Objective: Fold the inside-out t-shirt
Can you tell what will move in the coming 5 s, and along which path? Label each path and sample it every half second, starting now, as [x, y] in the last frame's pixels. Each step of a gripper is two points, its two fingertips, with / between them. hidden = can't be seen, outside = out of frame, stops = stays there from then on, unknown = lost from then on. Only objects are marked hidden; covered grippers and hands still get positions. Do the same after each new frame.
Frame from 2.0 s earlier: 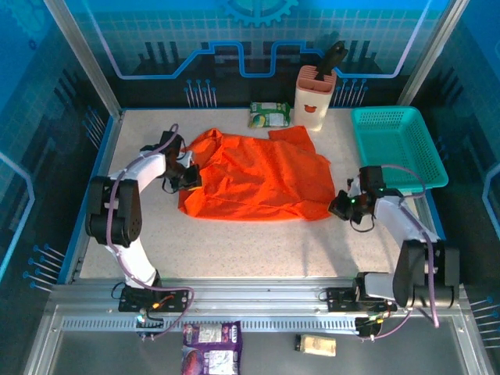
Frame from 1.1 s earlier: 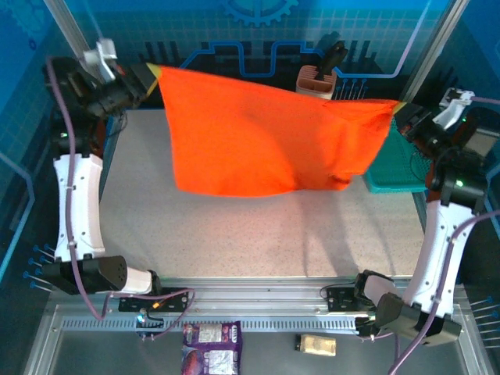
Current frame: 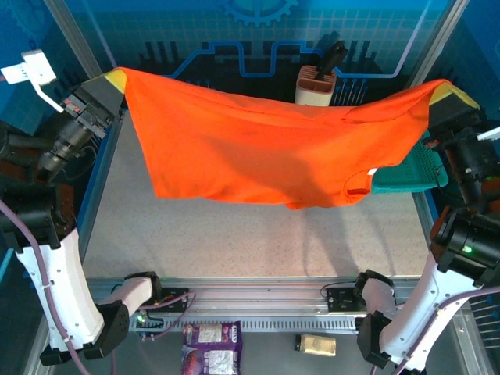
orange t-shirt: [273, 145] [270, 113] [267, 81] [262, 95] [256, 139] [250, 183] [248, 191] stops
robot's left gripper: [121, 71]/[121, 71] [157, 63]/[157, 63] [133, 2]/[133, 2] [168, 137]/[169, 137] [162, 211]/[162, 211] [155, 219]/[159, 210] [163, 212]/[168, 203] [169, 221]/[179, 212] [165, 223]/[171, 219] [158, 226]/[165, 220] [162, 222]/[167, 218]
robot's right gripper: [445, 83]/[446, 83] [371, 64]/[371, 64] [382, 10]/[382, 10] [345, 144]/[345, 144] [324, 224]/[324, 225] [321, 240]/[325, 242] [301, 243]/[309, 244] [275, 240]/[285, 238] [275, 237]/[285, 236] [273, 234]/[283, 232] [268, 231]/[278, 229]

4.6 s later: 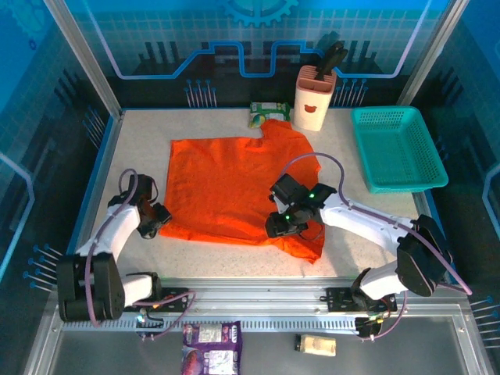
robot's left gripper: [158, 228]/[166, 221] [162, 221]/[168, 217] [162, 224]/[170, 218] [166, 219]/[166, 219] [162, 231]/[163, 229] [160, 235]/[162, 229] [180, 223]/[184, 217] [177, 246]/[182, 236] [185, 220]/[190, 211] [190, 222]/[196, 214] [190, 222]/[196, 214]
robot's right gripper: [271, 233]/[280, 231] [268, 231]/[278, 229] [268, 231]/[278, 229] [268, 229]/[278, 227] [257, 231]/[266, 230] [238, 237]/[245, 235] [234, 250]/[237, 249] [244, 234]/[248, 233] [272, 259]/[279, 255] [285, 264]/[287, 263] [290, 239]/[294, 238]

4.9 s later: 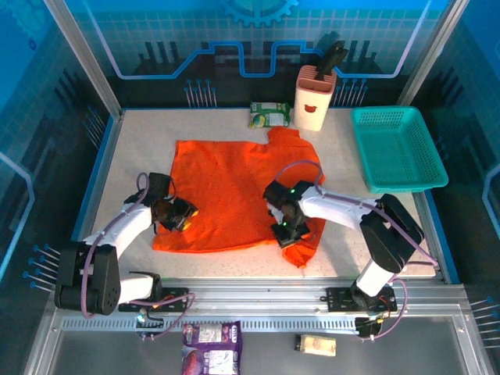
orange t-shirt: [247, 197] [254, 195] [257, 193] [257, 191] stops
robot's left gripper: [190, 222]/[196, 214] [190, 223]/[196, 216] [191, 221]/[197, 214] [192, 219]/[198, 213] [200, 220]/[206, 214] stops
robot's right gripper: [284, 246]/[285, 246] [308, 227]/[316, 223] [301, 249]/[307, 246] [307, 257]/[310, 255] [309, 230]/[310, 230] [311, 215]/[316, 211] [306, 216]/[308, 216] [297, 224]/[308, 224] [298, 230]/[309, 230] [298, 228]/[305, 228] [301, 227]/[302, 227]

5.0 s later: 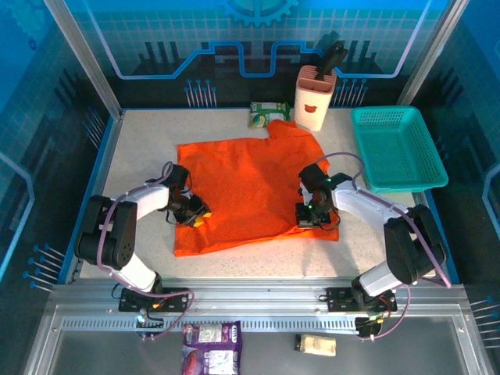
orange t-shirt: [258, 188] [259, 193] [261, 202] [258, 202] [256, 200] [254, 199] [253, 198] [253, 198] [256, 194] [257, 189] [257, 189]
robot's left gripper: [203, 222]/[209, 216] [203, 221]/[209, 216] [201, 221]/[207, 216] [190, 222]/[196, 216] [187, 220]/[193, 214] [188, 213]/[193, 207] [188, 219]/[193, 212] [191, 180]/[196, 175] [186, 180]/[191, 175] [186, 174]/[191, 169] [176, 209]/[181, 203]
robot's right gripper: [301, 227]/[302, 227] [303, 246]/[303, 246] [304, 247]/[313, 249] [301, 259]/[314, 261] [299, 242]/[317, 247] [290, 230]/[304, 233] [282, 253]/[298, 257] [296, 174]/[310, 180] [300, 154]/[311, 161] [303, 148]/[313, 156] [301, 157]/[313, 164]

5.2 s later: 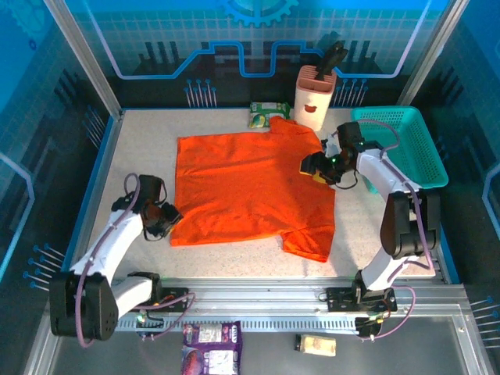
robot's left gripper: [173, 227]/[179, 221] [170, 249]/[175, 243] [170, 247]/[176, 241] [171, 248]/[175, 244] [172, 247]/[173, 246] [173, 243]/[174, 242] [173, 241]/[174, 240] [170, 232]/[170, 232] [166, 233]/[166, 233] [172, 220]/[172, 220] [174, 209]/[174, 209]
robot's right gripper: [301, 171]/[313, 178] [302, 176]/[314, 182] [303, 178]/[315, 184] [303, 203]/[317, 208] [312, 249]/[325, 253] [316, 256]/[327, 261] [321, 262]/[326, 265] [327, 256]/[327, 256] [336, 256]/[336, 257] [326, 210]/[326, 210] [324, 197]/[324, 197]

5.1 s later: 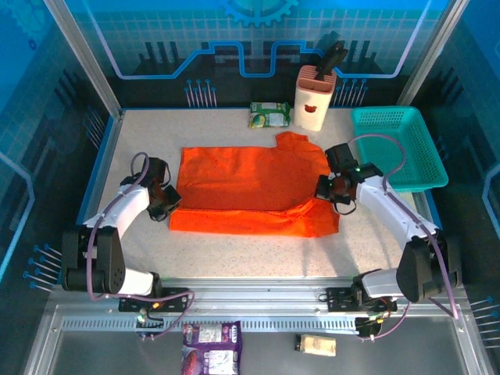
robot's left gripper: [174, 209]/[174, 208] [175, 207]/[175, 207] [173, 203]/[173, 203] [175, 201]/[176, 201] [174, 202]/[178, 199] [179, 200]/[183, 197] [185, 222]/[187, 220] stops
robot's right gripper: [323, 195]/[323, 195] [320, 191]/[320, 191] [320, 187]/[321, 187] [318, 180]/[319, 180] [312, 180]/[318, 181] [307, 182]/[319, 185] [321, 207]/[334, 215] [321, 208]/[335, 221] [328, 212]/[342, 225] [320, 214]/[328, 215] [328, 217]/[330, 217]

